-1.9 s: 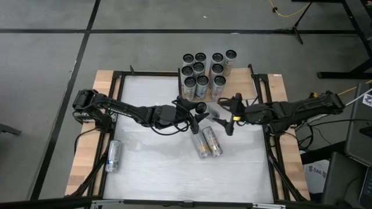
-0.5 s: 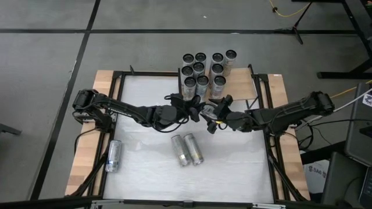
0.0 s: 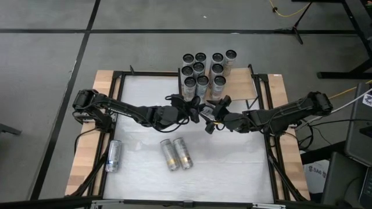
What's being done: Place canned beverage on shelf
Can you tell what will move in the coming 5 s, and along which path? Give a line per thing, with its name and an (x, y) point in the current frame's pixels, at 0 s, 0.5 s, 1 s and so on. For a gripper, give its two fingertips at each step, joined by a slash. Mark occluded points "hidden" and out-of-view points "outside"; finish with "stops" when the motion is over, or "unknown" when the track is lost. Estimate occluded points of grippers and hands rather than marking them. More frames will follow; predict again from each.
silver beverage can: (208, 112) (205, 111) (205, 111) (205, 112) (205, 112) (206, 112) (209, 109) (225, 98) (240, 81) (247, 67) (248, 61)
silver beverage can: (170, 155) (157, 160) (142, 166) (127, 172) (122, 173) stops
silver beverage can: (183, 153) (170, 158) (155, 164) (140, 170) (136, 172) stops
robot's left gripper: (197, 100)/(204, 103) (198, 102)/(205, 107) (196, 105)/(203, 112) (196, 105)/(203, 112) (195, 105)/(202, 111) (197, 105)/(204, 112) stops
robot's right gripper: (199, 112)/(207, 101) (200, 112)/(206, 103) (201, 114)/(205, 105) (201, 115)/(206, 106) (201, 115)/(206, 106) (202, 115)/(206, 106) (204, 113)/(209, 104) (218, 104)/(223, 95) (239, 82)/(245, 75) (241, 68)/(247, 61) (244, 62)/(251, 56)

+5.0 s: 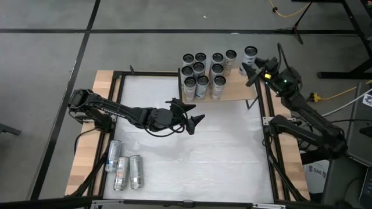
silver beverage can: (248, 61) (249, 63) (245, 69) stops
robot's right gripper: (244, 62)/(251, 56) (246, 63)/(252, 59) (243, 68)/(249, 64) (243, 71)/(248, 67) (241, 72)/(248, 67) (240, 73)/(247, 67) (243, 67)/(251, 60) (248, 57)/(256, 50) (251, 77)/(251, 64) (254, 94)/(250, 81) (248, 86)/(252, 78)

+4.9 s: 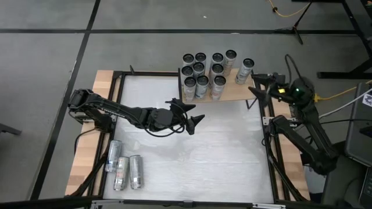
silver beverage can: (244, 71) (244, 71) (243, 67) (241, 63) stops
robot's left gripper: (196, 106)/(205, 115) (196, 106)/(205, 115) (196, 106)/(205, 115) (196, 106)/(205, 115) (200, 115)/(206, 126) (180, 135)/(188, 144) (142, 166)/(155, 171) (127, 175)/(141, 176) (128, 173)/(143, 175) (129, 172)/(143, 174) (132, 170)/(146, 171)
robot's right gripper: (249, 86)/(252, 77) (241, 85)/(246, 78) (238, 80)/(244, 73) (236, 77)/(243, 71) (237, 80)/(243, 74) (234, 90)/(238, 81) (229, 101)/(232, 92) (228, 111)/(229, 101) (224, 115)/(226, 105) stops

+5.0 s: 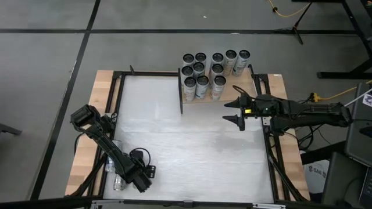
silver beverage can: hidden hidden hidden (202, 139) (212, 133) (212, 132) (212, 131) (212, 130) (212, 130) (212, 128) (213, 122)
robot's left gripper: (132, 170)/(146, 171) (139, 166)/(149, 167) (164, 154)/(171, 156) (199, 137)/(204, 143) (212, 129)/(215, 136) (212, 127)/(215, 134) (212, 127)/(215, 134) (212, 125)/(215, 132) (211, 125)/(215, 132) (211, 123)/(216, 133) (204, 126)/(211, 138)
robot's right gripper: (222, 117)/(224, 106) (222, 117)/(224, 106) (222, 117)/(224, 106) (223, 121)/(223, 110) (224, 121)/(221, 112) (223, 120)/(220, 111) (217, 124)/(213, 115) (215, 125)/(210, 117) (214, 125)/(210, 118) (214, 124)/(210, 117) (212, 121)/(210, 113)

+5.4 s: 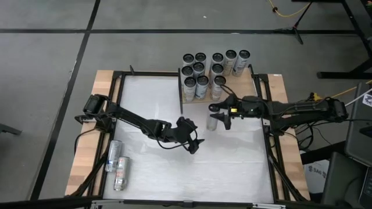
silver beverage can: (213, 117) (217, 114) (215, 121) (213, 124) (213, 125) (214, 128) (214, 130) stops
robot's left gripper: (198, 127)/(204, 139) (194, 125)/(201, 137) (193, 121)/(201, 133) (193, 121)/(201, 132) (193, 121)/(201, 132) (193, 121)/(201, 132) (192, 122)/(201, 132) (193, 124)/(202, 133) (199, 126)/(208, 134) (199, 124)/(208, 132) (200, 122)/(209, 130)
robot's right gripper: (211, 114)/(213, 107) (214, 112)/(218, 104) (211, 119)/(217, 112) (209, 124)/(215, 117) (209, 125)/(215, 118) (208, 131)/(214, 121) (209, 134)/(214, 123) (216, 135)/(220, 123) (219, 137)/(221, 124) (219, 138)/(221, 126) (220, 142)/(220, 129)

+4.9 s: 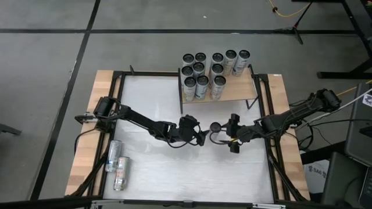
robot's left gripper: (200, 123)/(209, 130) (199, 116)/(209, 123) (197, 125)/(206, 133) (197, 124)/(207, 132) (197, 117)/(207, 124) (199, 126)/(208, 135) (200, 124)/(209, 133) (197, 117)/(207, 126) (196, 118)/(206, 126) (197, 125)/(206, 135) (197, 129)/(205, 140)
robot's right gripper: (219, 141)/(220, 129) (221, 147)/(220, 134) (223, 139)/(224, 127) (219, 140)/(220, 127) (221, 147)/(220, 134) (221, 136)/(222, 124) (218, 140)/(219, 127) (218, 144)/(218, 131) (220, 144)/(219, 131) (219, 135)/(221, 122) (213, 131)/(215, 117)

